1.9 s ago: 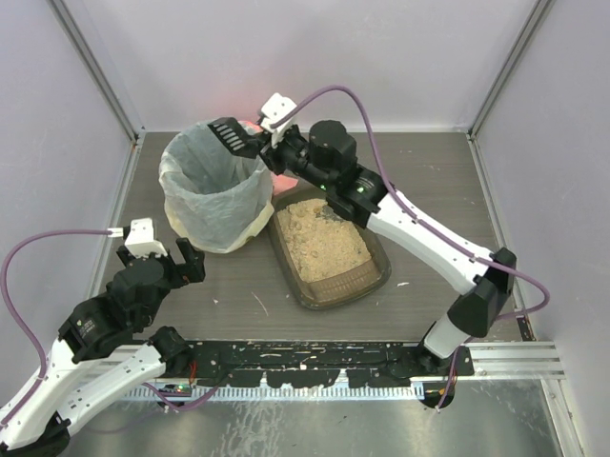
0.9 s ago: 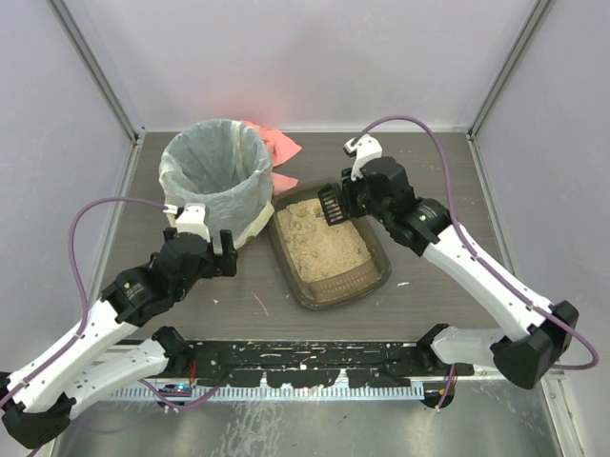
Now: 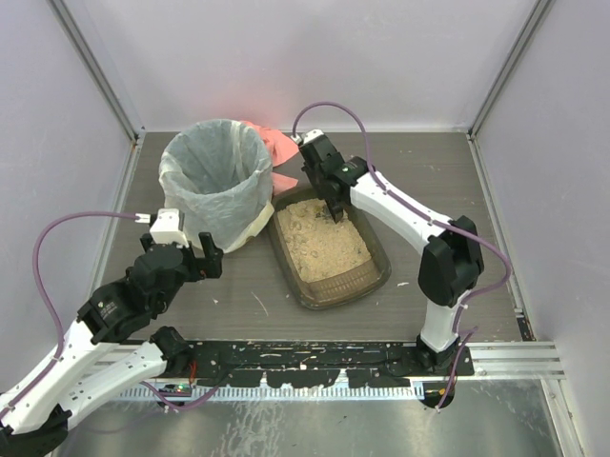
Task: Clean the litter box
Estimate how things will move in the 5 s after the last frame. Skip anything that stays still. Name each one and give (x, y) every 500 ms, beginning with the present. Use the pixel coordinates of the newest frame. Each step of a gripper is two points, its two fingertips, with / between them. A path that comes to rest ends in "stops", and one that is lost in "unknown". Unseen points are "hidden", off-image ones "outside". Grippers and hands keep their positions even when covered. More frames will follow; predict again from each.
black slotted litter scoop: (333, 202) (325, 203) (311, 207) (313, 211) (310, 218) (316, 227) (327, 226) (335, 226) stops
robot's right gripper: (326, 189)/(331, 186) (311, 192)/(316, 189) (303, 195)/(308, 192) (325, 191)/(330, 190) (319, 210)/(322, 212) (331, 219)/(334, 221) (352, 220)/(354, 222) (364, 228)/(364, 231) stops

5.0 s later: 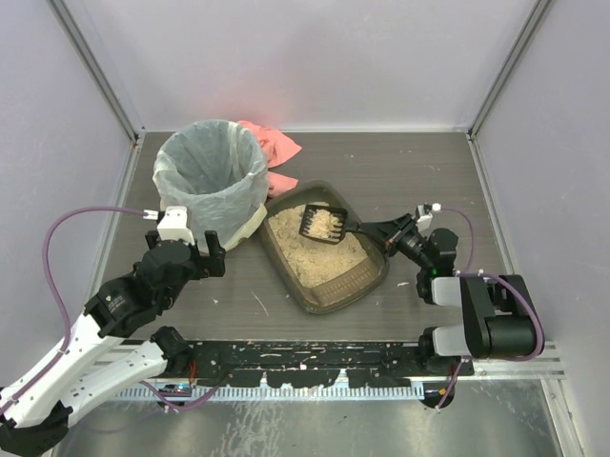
black slotted litter scoop: (334, 225) (330, 227) (329, 228) (325, 228) (322, 196) (294, 153) (252, 132) (226, 142) (226, 155) (289, 149) (331, 218)
robot's left gripper: (186, 249)/(223, 249) (185, 248)/(223, 249) (185, 248)/(223, 248) (184, 248)/(221, 248) (182, 249)/(219, 248) (181, 250)/(218, 248) (178, 253)/(215, 251) (178, 254)/(215, 252) (178, 255)/(215, 253) (187, 254)/(223, 253) (229, 253)/(255, 255)
robot's right gripper: (360, 225)/(360, 228) (357, 225)/(357, 228) (355, 225)/(356, 228) (352, 226)/(352, 229) (350, 201)/(351, 204) (335, 144)/(336, 148) (273, 126)/(277, 128) (239, 137)/(243, 133) (231, 158)/(234, 152) (313, 151)/(320, 148) (341, 214)/(347, 212)

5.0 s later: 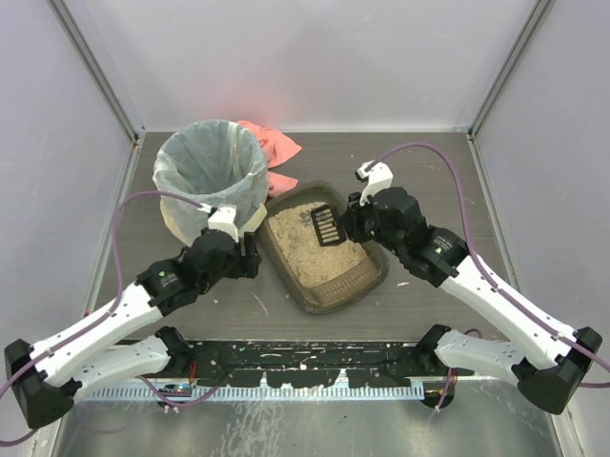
black slotted litter scoop: (335, 224) (323, 260) (317, 263) (316, 264) (338, 243) (355, 240) (361, 241) (352, 244) (337, 247) (325, 251) (317, 254)
dark tray filled with litter: (324, 248) (324, 248) (332, 248) (335, 254) (335, 254) (335, 254) (335, 254) (335, 254) (334, 254) (328, 256) (322, 258)
robot's left gripper: (233, 254)/(259, 257) (263, 251)/(286, 253) (275, 246)/(292, 248) (286, 234)/(302, 238) (278, 215)/(306, 221) (253, 227)/(282, 237) (208, 230)/(243, 239) (202, 232)/(238, 241) stops
robot's right gripper: (342, 217)/(348, 216) (332, 249)/(337, 247) (327, 254)/(331, 253) (327, 257)/(331, 256) (349, 237)/(355, 236) (373, 227)/(379, 226) (361, 233)/(367, 232) (348, 232)/(353, 232) (350, 236)/(354, 237) (336, 245)/(340, 247) (331, 249)/(334, 251)

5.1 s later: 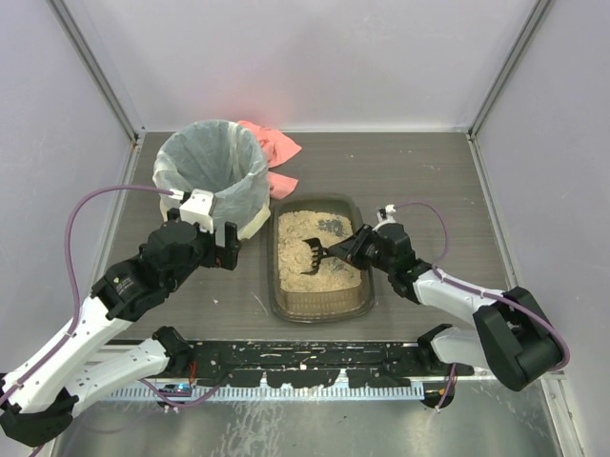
black slotted litter scoop: (315, 254) (320, 255) (323, 249) (328, 243) (335, 236) (335, 238) (334, 240) (332, 240) (331, 241) (335, 238) (336, 235)
robot's left gripper: (203, 232)/(239, 242) (203, 232)/(239, 242) (203, 232)/(239, 242) (202, 232)/(238, 241) (193, 233)/(229, 241) stops
robot's right gripper: (330, 249)/(333, 252) (337, 250)/(340, 252) (345, 246)/(347, 249) (352, 242)/(353, 244) (362, 235)/(362, 238) (363, 237)/(363, 240) (361, 240)/(361, 243) (359, 239)/(359, 242) (359, 240)/(359, 243) (363, 236)/(363, 239) (363, 235)/(363, 238)

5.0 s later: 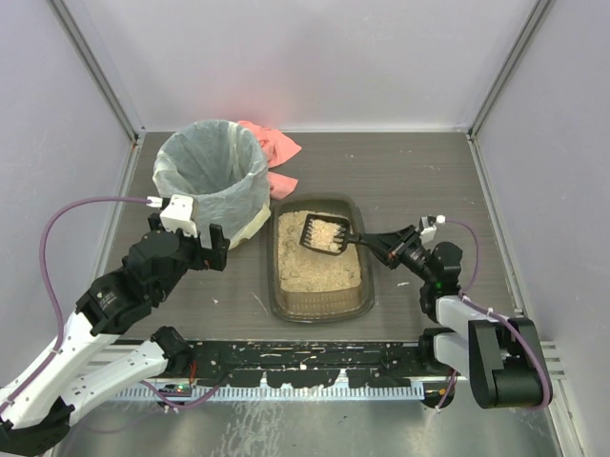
black slotted litter scoop: (336, 235) (337, 237) (337, 237) (331, 239) (328, 226) (304, 159) (248, 137) (232, 136) (232, 135) (304, 126) (334, 200)
robot's left gripper: (190, 232)/(228, 239) (190, 232)/(229, 239) (190, 232)/(229, 239) (190, 232)/(229, 240) (179, 237)/(218, 242) (160, 249)/(201, 248) (152, 253)/(192, 250) (151, 253)/(191, 250) (151, 253)/(192, 250) (167, 251)/(207, 252) (174, 250)/(213, 253)
robot's right gripper: (363, 235)/(363, 238) (363, 237)/(363, 240) (362, 238)/(362, 240) (359, 236)/(359, 239) (359, 229)/(359, 231) (332, 157)/(333, 160) (261, 123)/(265, 123) (226, 147)/(229, 143) (239, 146)/(243, 140) (331, 108)/(336, 106) (352, 202)/(357, 202)

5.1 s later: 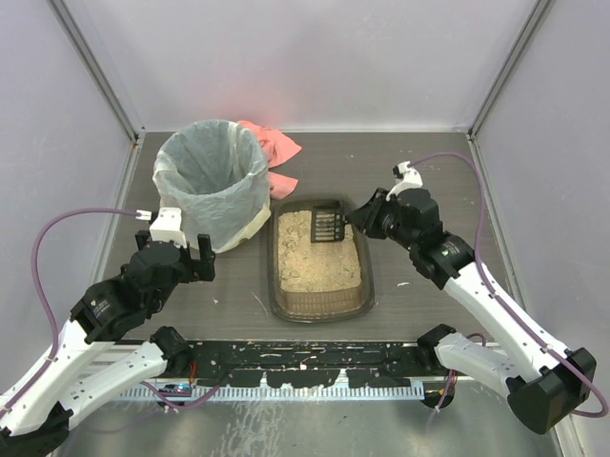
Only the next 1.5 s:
black slotted litter scoop: (336, 222) (335, 235) (333, 249) (332, 258)
robot's right gripper: (350, 215)/(355, 216) (339, 241)/(347, 243) (366, 233)/(385, 235) (391, 223)/(428, 229)

